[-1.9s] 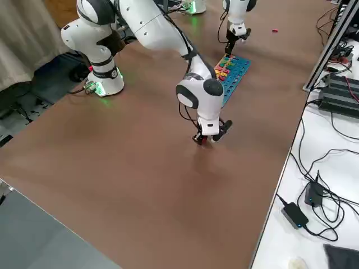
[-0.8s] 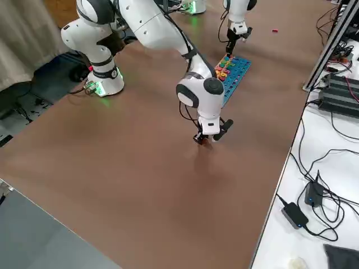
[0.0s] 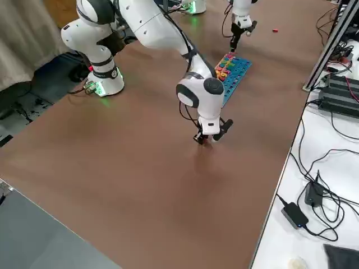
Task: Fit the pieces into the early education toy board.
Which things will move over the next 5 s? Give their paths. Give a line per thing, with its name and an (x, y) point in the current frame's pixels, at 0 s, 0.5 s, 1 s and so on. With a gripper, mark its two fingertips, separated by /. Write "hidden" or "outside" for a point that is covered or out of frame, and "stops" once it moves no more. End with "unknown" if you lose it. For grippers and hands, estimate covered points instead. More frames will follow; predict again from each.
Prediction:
small red symbol piece: (203, 142) (203, 142) (206, 135) (212, 123) (217, 112) (217, 106) (217, 100) (215, 99) (214, 99) stops
left gripper: (201, 145)/(204, 142) (201, 145)/(204, 142) (205, 137)/(207, 134) (211, 125)/(213, 122) (216, 114)/(218, 111) (216, 108)/(218, 105) (216, 102)/(218, 99) (215, 100)/(217, 98) (213, 101)/(215, 98) stops
right gripper: (232, 52)/(234, 49) (253, 42)/(255, 39) (264, 36)/(267, 34) (269, 33)/(272, 31) (273, 31)/(275, 29) stops

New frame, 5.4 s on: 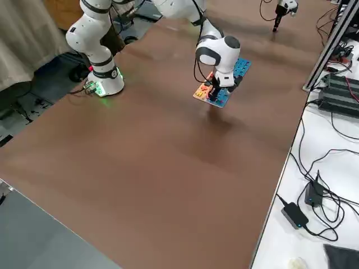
small red bar piece: (275, 31) (272, 31) (269, 30) (260, 35) (250, 42) (239, 48) (237, 52) (236, 55) stops
left gripper: (211, 101)/(214, 98) (212, 101)/(215, 98) (213, 102)/(215, 99) (213, 102)/(216, 99) (213, 102)/(216, 99) (214, 102)/(216, 99) (214, 102)/(217, 99) (214, 103)/(217, 99) (212, 105)/(215, 101) (211, 107)/(214, 103) (210, 108)/(213, 105)
right gripper: (274, 32)/(275, 30) (271, 32)/(273, 29) (268, 31)/(270, 29) (259, 36)/(261, 34) (248, 42)/(251, 40) (238, 49)/(240, 46) (236, 52)/(238, 50) (235, 55)/(237, 53) stops

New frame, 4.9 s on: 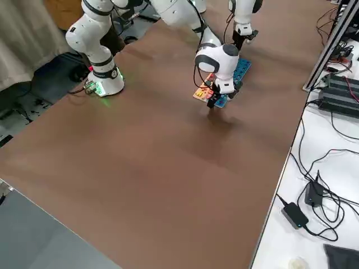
left gripper: (210, 108)/(213, 105) (210, 108)/(213, 105) (210, 108)/(213, 105) (211, 106)/(214, 103) (213, 104)/(215, 100) (214, 101)/(217, 97) (215, 98)/(218, 94) (217, 96)/(220, 91) (217, 75)/(221, 70) (218, 58)/(222, 53) (218, 52)/(222, 47)

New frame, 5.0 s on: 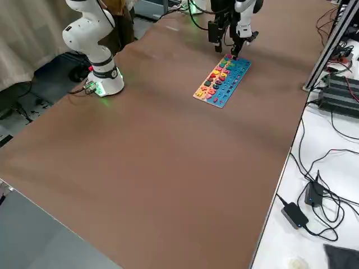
left gripper: (218, 52)/(222, 47) (219, 50)/(223, 45) (219, 49)/(223, 44) (217, 51)/(222, 45) (213, 53)/(223, 44) (209, 55)/(224, 43) (208, 57)/(224, 43) stops

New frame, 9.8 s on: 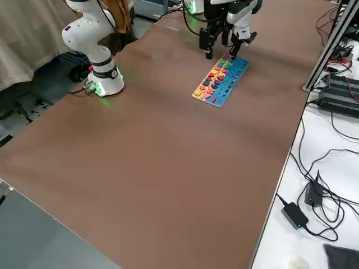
right gripper: (232, 58)/(234, 56) (231, 59)/(233, 56) (230, 59)/(232, 57) (229, 59)/(231, 56) (228, 59)/(231, 56) (228, 58)/(230, 56) (240, 44)/(243, 42) (256, 27)/(258, 25) (266, 17)/(268, 15) outside outside

